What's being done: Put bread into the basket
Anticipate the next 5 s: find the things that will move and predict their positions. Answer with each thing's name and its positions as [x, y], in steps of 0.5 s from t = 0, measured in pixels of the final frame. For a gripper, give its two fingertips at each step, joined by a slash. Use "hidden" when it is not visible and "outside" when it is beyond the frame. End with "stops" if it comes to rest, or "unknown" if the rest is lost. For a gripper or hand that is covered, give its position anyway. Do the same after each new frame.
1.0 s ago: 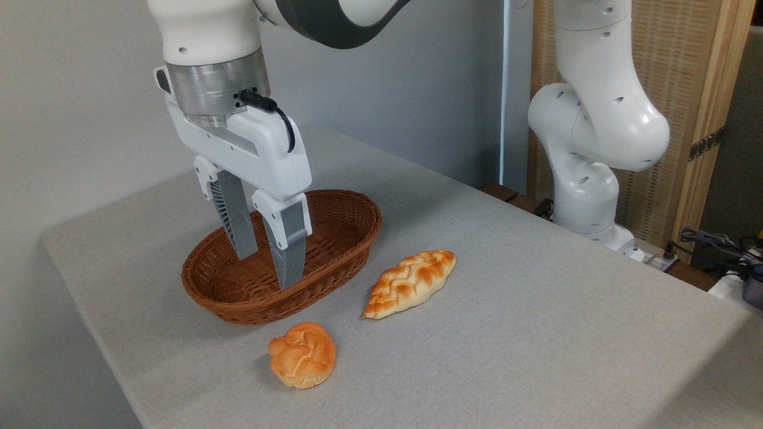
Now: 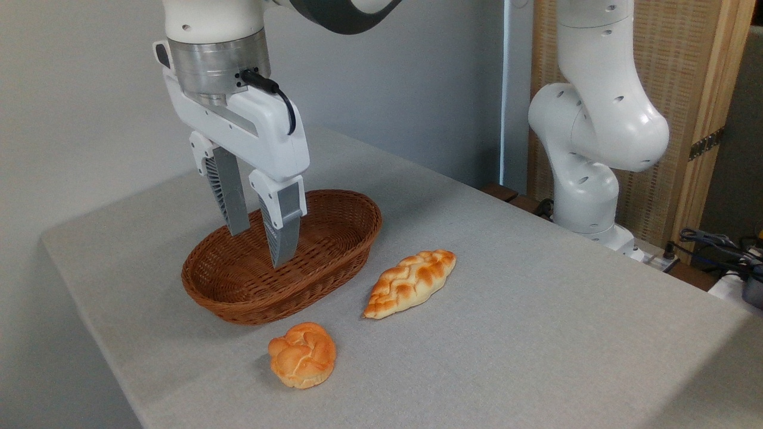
round knotted bread roll: [303, 355] [303, 355] [303, 355] [303, 355] [303, 355] [303, 355] [303, 355] [296, 356] [298, 361] [286, 344] [263, 307]
white robot gripper with gray fingers: [238, 234]/[280, 267] [242, 242]/[284, 275] [245, 247]/[288, 280] [246, 247]/[289, 280] [246, 247]/[290, 279] [266, 307]/[310, 338] [288, 340]/[330, 369] [286, 354]/[327, 389] [292, 363]/[314, 379] [278, 341]/[297, 357] [255, 303]/[270, 318]

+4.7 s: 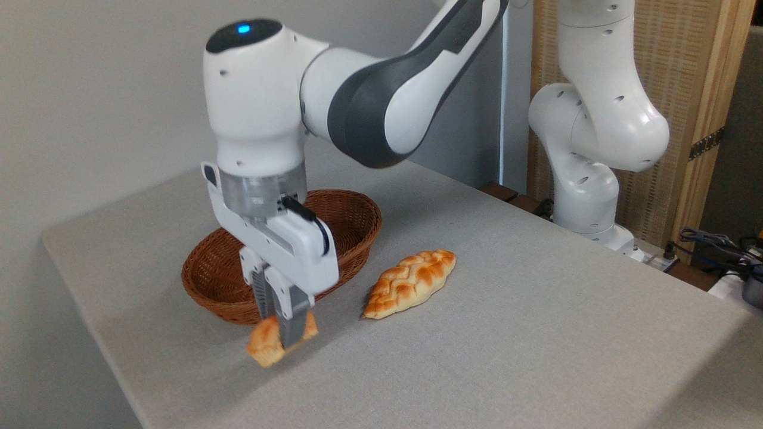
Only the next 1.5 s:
round knotted bread roll: [281, 337] [250, 287] [234, 264] [242, 282]
white robot gripper with gray fingers: [272, 332]/[290, 348] [244, 283]/[258, 297] [227, 256]/[244, 276] [227, 263]/[258, 297]

